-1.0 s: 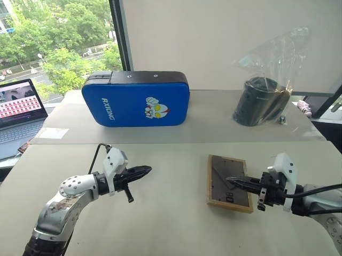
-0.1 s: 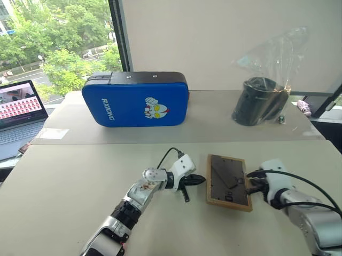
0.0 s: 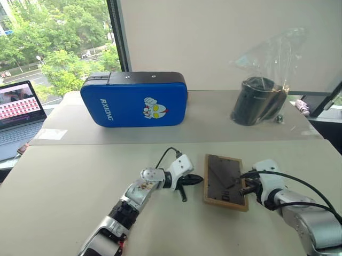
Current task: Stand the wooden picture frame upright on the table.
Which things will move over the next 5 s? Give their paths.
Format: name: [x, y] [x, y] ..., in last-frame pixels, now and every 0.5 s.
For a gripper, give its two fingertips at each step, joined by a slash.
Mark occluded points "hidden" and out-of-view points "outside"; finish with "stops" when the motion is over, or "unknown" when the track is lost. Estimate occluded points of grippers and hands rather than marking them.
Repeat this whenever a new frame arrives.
wooden picture frame: [225, 182] [194, 182] [169, 182] [174, 182] [171, 181] [169, 181] [172, 183] [173, 184] [176, 184] stops
left gripper: [203, 178]/[203, 180] [173, 183]/[173, 185] [148, 188]/[148, 190] [135, 182]/[136, 187] [150, 176]/[149, 188] [164, 172]/[160, 189] [164, 184]/[162, 191] [165, 185]/[164, 193] [168, 186]/[166, 193] stops
right gripper: [240, 176]/[240, 178] [212, 180]/[212, 182] [190, 183]/[190, 185] [194, 184]/[194, 186] [192, 185]/[192, 187] [189, 186]/[189, 188] [192, 183]/[192, 185] [167, 157]/[167, 159] [170, 161]/[170, 164] [173, 165]/[172, 170] [192, 170]/[192, 182]

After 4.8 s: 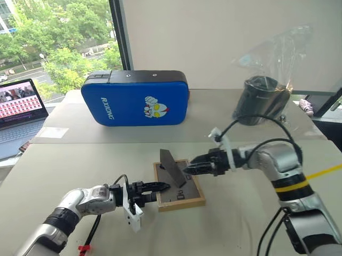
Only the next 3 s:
wooden picture frame: [178, 185] [176, 183] [174, 179] [171, 176] [180, 148] [185, 154] [184, 169]
left gripper: [170, 186]/[168, 194] [168, 184]/[167, 192] [165, 179]/[164, 189] [161, 171]/[163, 188] [144, 167]/[152, 186] [133, 167]/[145, 185] [134, 169]/[147, 187]
right gripper: [184, 169]/[183, 171] [204, 173]/[207, 199] [191, 173]/[193, 189] [184, 169]/[186, 182] [195, 145]/[192, 157] [201, 149]/[198, 158] [206, 157]/[203, 169]

